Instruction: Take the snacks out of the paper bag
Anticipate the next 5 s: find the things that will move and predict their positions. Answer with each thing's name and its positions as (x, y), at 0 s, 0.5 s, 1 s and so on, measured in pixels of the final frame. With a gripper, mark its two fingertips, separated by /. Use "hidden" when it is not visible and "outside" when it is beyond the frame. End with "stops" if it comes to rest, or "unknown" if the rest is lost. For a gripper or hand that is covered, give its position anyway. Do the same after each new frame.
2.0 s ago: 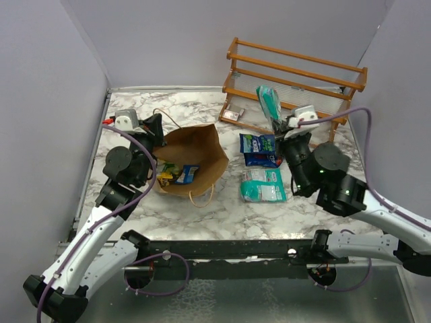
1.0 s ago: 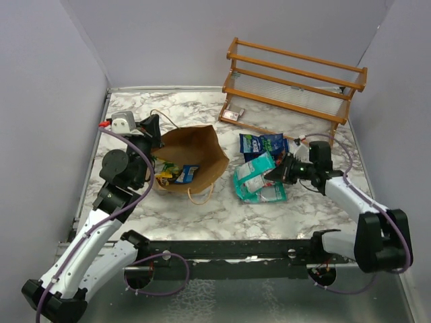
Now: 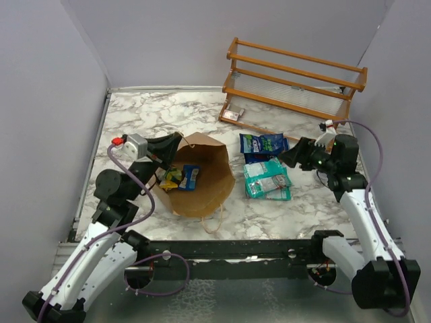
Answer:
brown paper bag: (195, 175) (199, 182) (197, 182) (195, 182) (191, 178) (189, 177) stops
yellow candy packet: (169, 184) (174, 190) (174, 191) (175, 191) hidden hidden hidden hidden hidden (174, 185) (181, 184)
small blue snack packet: (189, 178) (189, 184) (189, 185) (188, 185) (185, 183) (183, 184) (180, 181) (179, 181) hidden (183, 180) (184, 177)
left gripper: (178, 133)/(181, 136) (191, 160)/(192, 164) (191, 159)/(193, 163) (191, 163)/(192, 166) (190, 165)/(191, 168) (189, 164)/(190, 167) (182, 157)/(184, 160) (182, 157)/(184, 160) (182, 156)/(184, 160) (179, 155)/(181, 158) (174, 150)/(176, 153)
right gripper: (279, 155)/(290, 167) (254, 172)/(250, 192) (213, 200)/(215, 218) (183, 195)/(184, 211) (172, 190)/(174, 205) (174, 190)/(175, 206) (182, 188)/(179, 202) (171, 188)/(169, 201) (166, 184)/(165, 192) (170, 186)/(170, 190) (187, 185)/(187, 189)

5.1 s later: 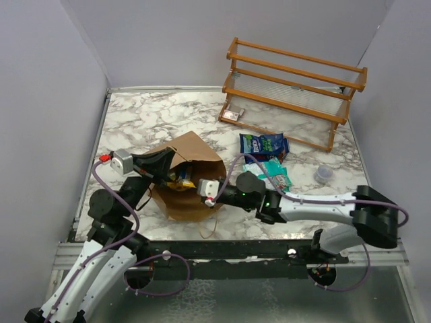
yellow candy packet: (182, 184) (236, 147) (259, 135) (271, 147) (290, 164) (296, 168) (298, 172) stops
small blue snack packet: (185, 176) (183, 177) (182, 177) (182, 177) (182, 177) (182, 180) (182, 181) (182, 183) (182, 186) (181, 187) hidden
left gripper: (172, 149)/(174, 152) (167, 146)/(170, 149) (165, 145)/(168, 148) (165, 145)/(168, 147) (166, 145)/(169, 147) (174, 154)/(176, 157) (176, 158)/(178, 161) (176, 160)/(178, 163) (178, 165)/(180, 168) stops
right gripper: (191, 185)/(191, 188) (248, 155)/(247, 158) (266, 139)/(265, 142) (277, 147)/(276, 150) (294, 165)/(294, 168) (296, 150)/(305, 163) (267, 165)/(276, 181) (219, 204)/(222, 220) (181, 195)/(182, 210) (171, 194)/(171, 207) (166, 186)/(166, 199)

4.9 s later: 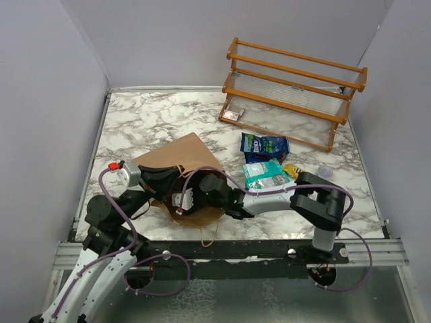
brown paper bag: (183, 180) (179, 178) (180, 180) (182, 180) (182, 181) (183, 182) (183, 180) (177, 178) (172, 176) (178, 176) (178, 175)
left gripper: (179, 167)/(181, 170) (180, 168)/(181, 172) (177, 163)/(178, 166) (177, 157)/(179, 161) (177, 158)/(179, 161) (178, 159)/(179, 163) (178, 161)/(179, 164) (180, 163)/(182, 166) (180, 163)/(181, 166) (176, 162)/(177, 166) (176, 158)/(178, 162)
right gripper: (166, 186)/(166, 200) (164, 183)/(164, 196) (168, 183)/(168, 195) (173, 183)/(172, 195) (168, 181)/(166, 193) (160, 178)/(158, 190) (158, 175)/(156, 187) (152, 173)/(150, 184) (150, 171)/(148, 178) (167, 175)/(166, 178) (183, 174)/(182, 178)

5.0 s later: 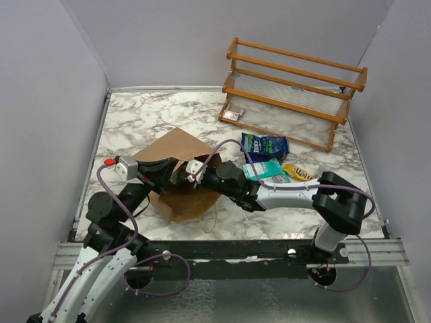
green and yellow snack bag: (178, 177) (181, 176) (193, 177) (217, 185) (240, 148) (262, 150) (262, 156) (259, 159) stops
small blue snack packet: hidden hidden (179, 169) (178, 168) (177, 168) (177, 168) (177, 168) (178, 169) (180, 172) (184, 178) (184, 178)
left gripper: (176, 158)/(178, 161) (172, 153)/(174, 156) (171, 146)/(173, 149) (167, 143)/(170, 146) (166, 143)/(169, 145) (166, 143)/(168, 145) (163, 143)/(165, 146) (165, 144)/(168, 147) (174, 149)/(176, 153) (183, 165)/(184, 168) (184, 164)/(186, 167)
right gripper: (183, 174)/(182, 178) (196, 172)/(195, 174) (217, 170)/(217, 173) (242, 173)/(242, 176) (260, 151)/(259, 154) (263, 153)/(261, 157) (259, 159)/(257, 162) (257, 161)/(252, 175) (263, 162)/(259, 177) (232, 180)/(231, 200) (204, 194)/(206, 214)

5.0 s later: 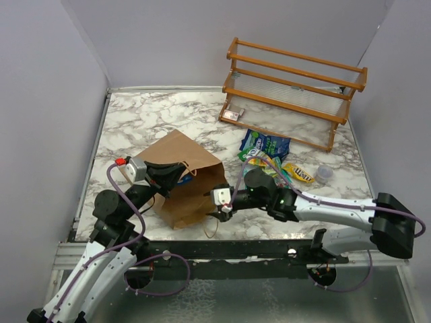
brown paper bag: (180, 179) (179, 178) (179, 178) (168, 180) (167, 181) (174, 179) (182, 181) (186, 176) (192, 174) (187, 181) (182, 181)
left gripper: (185, 164)/(186, 167) (185, 163)/(186, 166) (183, 163)/(185, 166) (183, 162)/(184, 166) (185, 158)/(187, 161) (200, 143)/(201, 148) (213, 147)/(212, 151) (219, 133)/(218, 137) (227, 130)/(227, 134) (219, 157)/(218, 160) (207, 163)/(207, 166)
right gripper: (203, 194)/(206, 214) (185, 184)/(187, 203) (174, 182)/(175, 200) (163, 183)/(166, 199) (163, 181)/(165, 197) (175, 176)/(176, 192) (186, 179)/(185, 194) (193, 172)/(190, 187) (197, 171)/(193, 186) (187, 186)/(186, 201) (187, 190)/(188, 205)

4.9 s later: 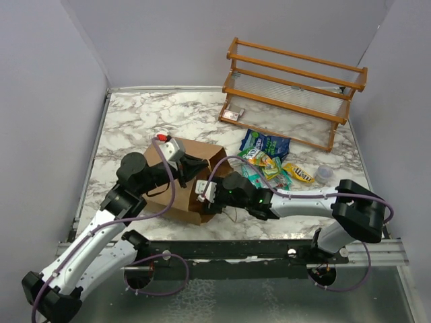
brown paper bag: (184, 180) (176, 182) (171, 183) (170, 183) (170, 178) (174, 176) (193, 165) (193, 169) (192, 174) (187, 172) (181, 171)
small blue snack packet: hidden hidden hidden hidden hidden hidden hidden hidden hidden (182, 179) (193, 174)
left gripper: (208, 161)/(208, 165) (201, 169)/(201, 173) (196, 174)/(196, 178) (195, 175)/(195, 178) (193, 176)/(193, 179) (189, 177)/(190, 180) (187, 174)/(188, 177) (188, 164)/(189, 167) (186, 152)/(188, 155) (185, 146)/(187, 150) (181, 152)/(183, 156)
right gripper: (188, 189)/(189, 205) (183, 194)/(184, 208) (174, 196)/(176, 210) (162, 190)/(163, 203) (156, 179)/(154, 191) (161, 175)/(160, 182) (173, 180)/(173, 184) (172, 180)/(172, 183) (171, 180)/(171, 183) (175, 181)/(175, 184) (194, 177)/(194, 180)

